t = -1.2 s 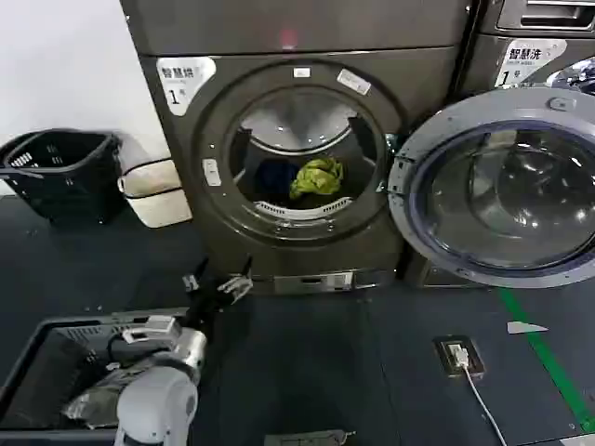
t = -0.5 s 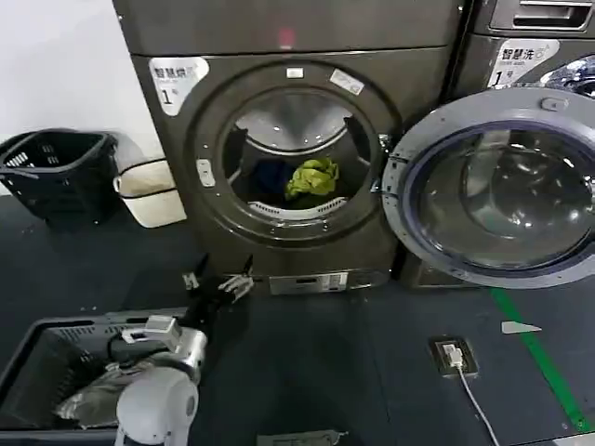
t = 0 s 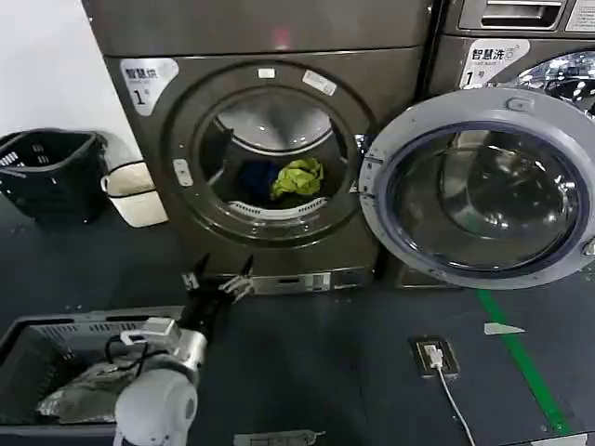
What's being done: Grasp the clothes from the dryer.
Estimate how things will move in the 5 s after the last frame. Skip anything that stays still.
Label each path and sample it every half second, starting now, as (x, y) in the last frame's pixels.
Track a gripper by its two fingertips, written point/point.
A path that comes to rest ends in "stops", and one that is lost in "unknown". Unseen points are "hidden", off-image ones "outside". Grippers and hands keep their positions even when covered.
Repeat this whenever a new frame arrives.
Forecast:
dark blue garment: (258, 178) (242, 177) (233, 178) (227, 178) (222, 181) (219, 187) (216, 195) (214, 203) (211, 213) (208, 224) (205, 235)
robot gripper: (207, 255)/(252, 256) (206, 252)/(250, 253) (204, 252)/(249, 253) (201, 253)/(246, 253) (200, 253)/(245, 253) (200, 252)/(244, 252) (198, 250)/(242, 250) (189, 251)/(235, 250) (188, 255)/(234, 254) stops

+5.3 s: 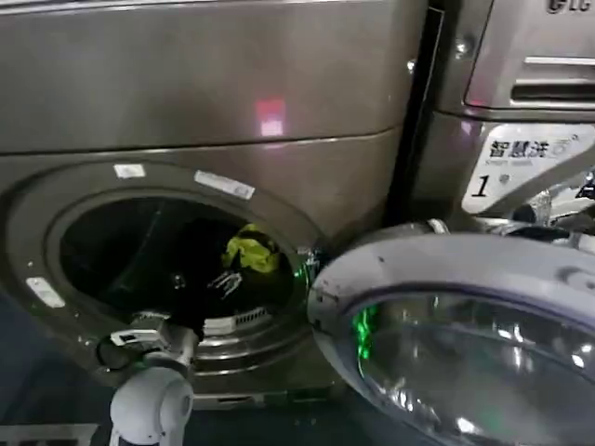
dark blue garment: (203, 242) (201, 256) (199, 256) (199, 256) (199, 256) (198, 256) (196, 259) (200, 260) (217, 266) (219, 275) (210, 282)
robot gripper: (183, 255)/(238, 252) (182, 252)/(235, 250) (182, 225)/(226, 233) (189, 230)/(228, 235) (182, 251)/(218, 250) (183, 261)/(209, 258) (188, 259)/(200, 258) (196, 257)/(204, 256) (217, 247)/(225, 248) (212, 232)/(220, 234) (198, 230)/(205, 232)

